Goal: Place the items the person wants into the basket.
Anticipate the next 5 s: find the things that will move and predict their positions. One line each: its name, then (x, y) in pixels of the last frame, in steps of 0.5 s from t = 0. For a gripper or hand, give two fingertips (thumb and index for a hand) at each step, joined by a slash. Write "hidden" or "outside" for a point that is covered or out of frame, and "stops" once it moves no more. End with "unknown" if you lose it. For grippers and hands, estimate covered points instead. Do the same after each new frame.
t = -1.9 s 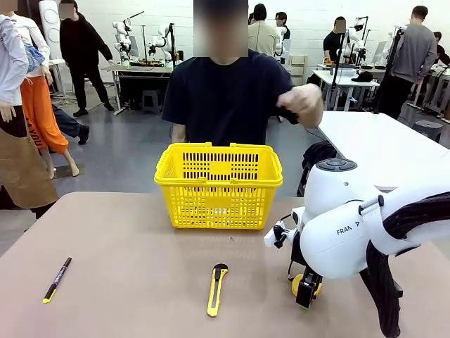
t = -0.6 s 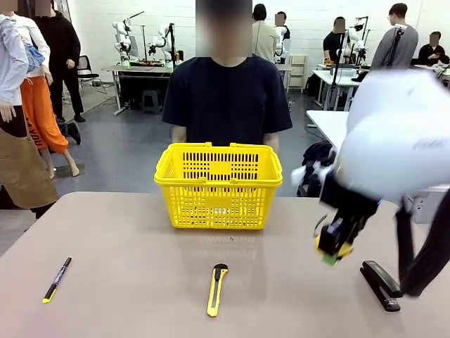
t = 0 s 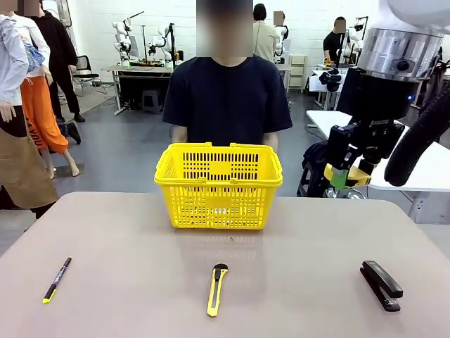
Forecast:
yellow tape measure: (347, 175) (349, 174) (298, 142) (256, 144) (221, 151) (220, 174) (219, 198) (218, 202) (217, 206) stops
robot's right gripper: (362, 181)/(338, 186) (363, 180)/(339, 185) (311, 149)/(288, 152) (242, 138)/(222, 138) (232, 153)/(213, 157) (231, 173)/(213, 178) (232, 188)/(215, 193) (234, 190)/(215, 196) (236, 186)/(212, 194) (236, 161)/(211, 169) (271, 106)/(240, 112)

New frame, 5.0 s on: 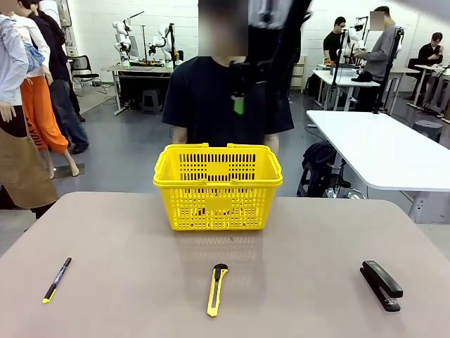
human hand on the right: outside outside outside outside outside outside outside outside (240, 134)/(238, 139) (258, 77)/(265, 82) (243, 179)/(236, 202)
robot's right gripper: (271, 106)/(240, 112) (376, 151)/(334, 155) (421, 211)/(381, 212) (419, 205)/(380, 205) (426, 196)/(387, 196) outside outside outside stops

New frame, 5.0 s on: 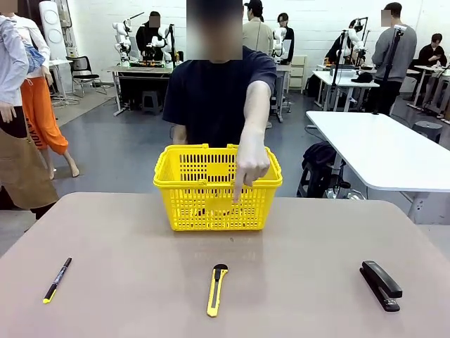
human hand on the right: (243, 179)/(236, 202) (239, 176)/(230, 200) (237, 177)/(227, 201) (236, 178)/(227, 202) (239, 176)/(229, 201) (241, 173)/(232, 198) (245, 173)/(233, 197) (245, 173)/(235, 196) (246, 173)/(235, 196) (246, 162)/(235, 179) (261, 118)/(249, 118)
robot's left gripper: outside outside outside (1, 137)/(20, 121) (162, 218)/(139, 201) (191, 232)/(158, 219) (192, 236)/(159, 224) (193, 236)/(159, 224) (206, 265)/(174, 250) (227, 274)/(192, 264) (232, 280)/(198, 269)

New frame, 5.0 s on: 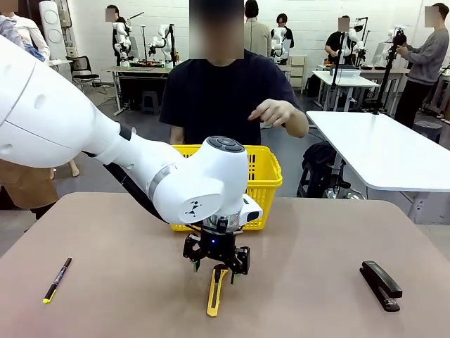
yellow utility knife: (217, 289) (217, 289) (217, 289) (217, 289) (216, 289) (215, 291) (212, 279) (201, 233) (194, 205) (194, 182) (195, 127)
robot's left gripper: (232, 280)/(198, 269) (236, 283)/(202, 273) (237, 283)/(204, 274) (237, 288)/(206, 281) (232, 286)/(212, 282) (228, 285)/(218, 283) (222, 279)/(212, 275) (214, 202)/(202, 198) (210, 198)/(198, 194) (210, 195)/(198, 191) (206, 130)/(198, 126)

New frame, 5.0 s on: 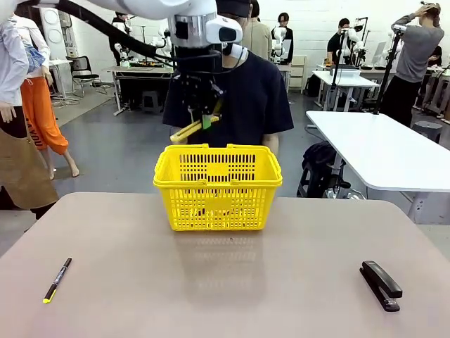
yellow utility knife: (195, 127) (187, 123) (186, 123) (181, 128) (181, 147) (208, 154) (217, 163) (214, 176) (212, 192) (214, 210) (214, 213)
robot's left gripper: (206, 130)/(198, 126) (198, 125)/(192, 120) (196, 125)/(190, 121) (191, 131)/(187, 126) (189, 149)/(188, 146) (218, 160)/(215, 158) (225, 163)/(222, 158) (222, 180)/(219, 176) (218, 184)/(214, 180) (219, 186)/(212, 175) (220, 185)/(210, 173)

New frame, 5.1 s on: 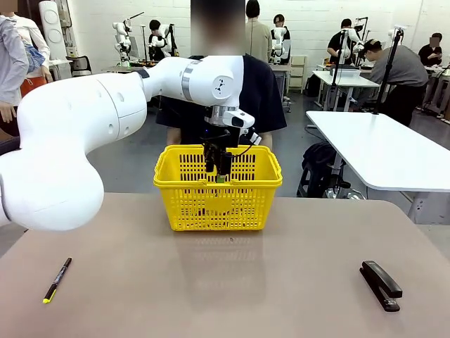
robot's left gripper: (220, 185)/(210, 173) (211, 175)/(201, 166) (192, 121)/(181, 115) (191, 124)/(171, 116) (153, 161)/(129, 150) (149, 169)/(125, 158) (151, 169)/(127, 158) (151, 169)/(127, 158) (133, 166)/(117, 155) outside/(6, 149) outside

